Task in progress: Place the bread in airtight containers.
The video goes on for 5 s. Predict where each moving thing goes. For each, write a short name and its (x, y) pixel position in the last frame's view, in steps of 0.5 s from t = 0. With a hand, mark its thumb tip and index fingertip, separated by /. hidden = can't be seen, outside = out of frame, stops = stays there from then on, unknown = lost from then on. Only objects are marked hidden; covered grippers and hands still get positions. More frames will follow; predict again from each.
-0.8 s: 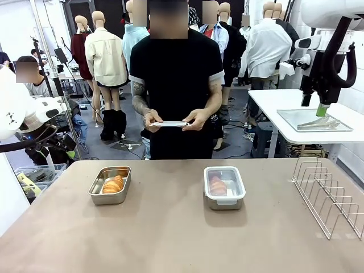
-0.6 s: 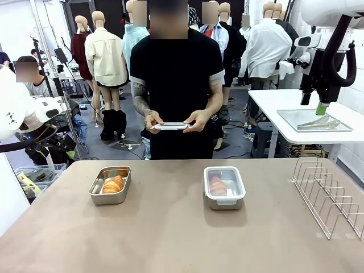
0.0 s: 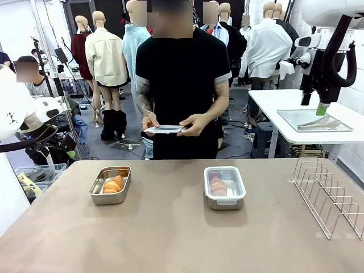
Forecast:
clear plastic lid with white rim: (166, 129) (143, 149) (120, 170) (111, 179) stops
hand on the left: (159, 127)/(151, 131) (135, 146)/(125, 150) (112, 165)/(99, 169) (102, 173)/(89, 178) (101, 173)/(90, 179) (101, 173)/(92, 179) (116, 160)/(110, 172) (116, 160)/(110, 172) (126, 159)/(121, 169) (139, 159)/(135, 165) (146, 159)/(143, 163)
hand on the right: (180, 124)/(177, 134) (157, 144)/(160, 153) (134, 165)/(142, 172) (124, 173)/(135, 180) (124, 174)/(133, 183) (124, 175)/(130, 189) (103, 181)/(102, 200) (104, 183)/(103, 201) (140, 175)/(140, 188) (185, 165)/(187, 173) (212, 159)/(215, 164)

